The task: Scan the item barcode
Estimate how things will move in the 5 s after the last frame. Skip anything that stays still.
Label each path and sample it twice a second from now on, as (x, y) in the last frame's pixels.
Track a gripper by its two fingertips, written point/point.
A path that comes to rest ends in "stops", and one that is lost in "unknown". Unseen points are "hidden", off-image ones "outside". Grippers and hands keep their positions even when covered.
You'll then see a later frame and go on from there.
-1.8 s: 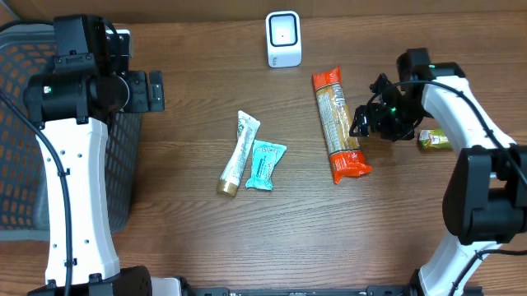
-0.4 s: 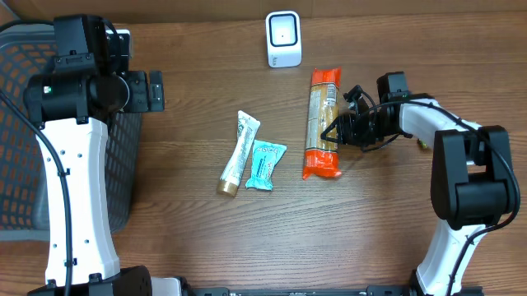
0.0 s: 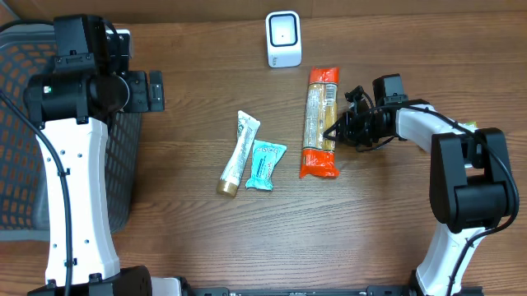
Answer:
orange spaghetti packet: (320, 123) (340, 132) (356, 138) (351, 138) (346, 138) (347, 126) (356, 98) (334, 30) (319, 16) (308, 24) (315, 22)
robot's right gripper: (328, 138)/(328, 138) (350, 146)/(351, 146) (360, 151)/(361, 151) (317, 163)/(350, 151) (336, 151)/(375, 147) (347, 163)/(350, 163) (358, 148)/(364, 146) (343, 46)/(348, 44) (335, 22)/(338, 18) (335, 34)/(338, 30) (333, 37)/(335, 34)

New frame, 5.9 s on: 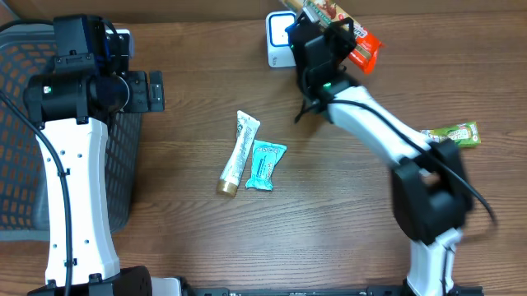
orange spaghetti packet: (327, 20) (406, 49) (455, 107) (452, 107) (452, 102) stops
teal wipes packet: (265, 165) (265, 165) (265, 165) (265, 165) (265, 165) (265, 165) (264, 165) (266, 167) (317, 160) (345, 153) (331, 157)
robot's right gripper: (347, 27)/(351, 23) (395, 64)/(401, 66) (424, 110)/(425, 115) (432, 98)/(440, 127) (405, 72)/(432, 96) (305, 125)/(336, 136) (267, 159)/(292, 164) (263, 164)/(271, 166) (308, 160)/(311, 161) (353, 144)/(356, 144) (326, 159)/(340, 154)

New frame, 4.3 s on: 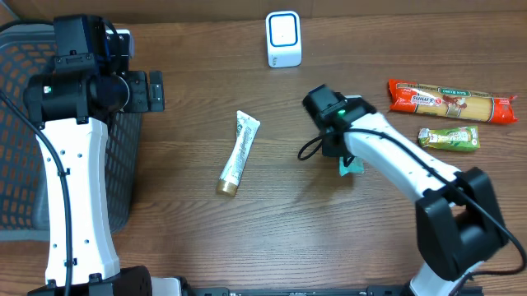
teal wipes packet: (350, 152) (336, 156) (328, 160) (330, 164) (330, 164) (333, 170) (337, 172) (341, 172) (340, 169) (337, 164) (334, 159)
robot's right gripper: (351, 145)/(354, 145) (341, 150)/(352, 147) (297, 178)/(316, 167) (323, 132)/(324, 132) (329, 154)/(329, 154) (316, 163)/(330, 163) (299, 170)/(333, 164) (313, 146)/(351, 145) (352, 162)/(390, 175) (348, 183)/(367, 190) (341, 148)/(358, 151)

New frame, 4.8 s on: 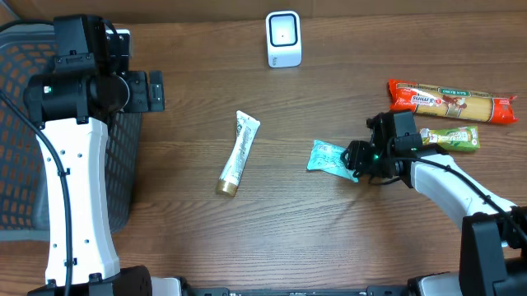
teal wipes packet: (334, 160) (333, 157) (333, 157) (324, 157) (330, 158) (336, 113) (322, 75) (321, 10) hidden (294, 14) (294, 17)
robot's right gripper: (342, 157)/(359, 161) (347, 150)/(366, 155) (340, 157)/(354, 162) (337, 158)/(340, 159) (344, 158)/(344, 158) (349, 110)/(349, 110) (336, 75)/(336, 75) outside outside (296, 15)/(296, 15) (296, 15)/(296, 15)

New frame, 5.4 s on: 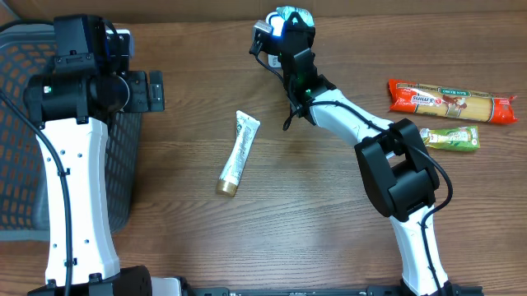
teal wipes packet: (295, 20) hidden hidden (382, 72) (426, 103) (443, 115) hidden (443, 114) stops
white tube with gold cap: (239, 153) (239, 153) (239, 153) (239, 153) (239, 153) (239, 153) (239, 153) (239, 153) (239, 153) (246, 158) (272, 175)
robot's right gripper: (296, 15)/(296, 15) (298, 10)/(298, 10) (302, 42)/(302, 42) (410, 72)/(410, 72) (460, 101)/(471, 111) (436, 88)/(463, 108) (299, 100)/(330, 105) (241, 133)/(266, 131) (238, 119)/(265, 114) (250, 133)/(274, 128) (276, 162)/(300, 157)

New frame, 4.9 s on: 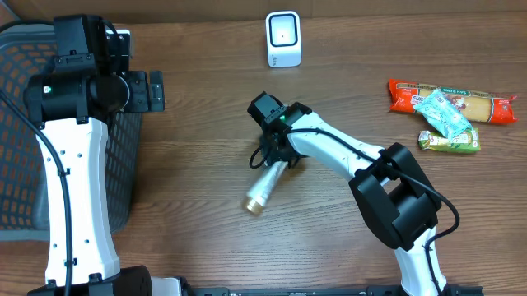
white tube with gold cap: (272, 174) (275, 178) (271, 178) (257, 170) (240, 154) (228, 132) (228, 132) (228, 132) (228, 132) (228, 132) (231, 135)
robot's right gripper: (273, 156)/(297, 150) (272, 157)/(303, 149) (296, 194)/(324, 184) (252, 221)/(278, 206) (226, 164)/(253, 154) (226, 126)/(250, 105) (218, 119)/(227, 88) (232, 143)/(238, 113) (240, 137)/(239, 109) (235, 144)/(232, 118) (250, 158)/(249, 140)

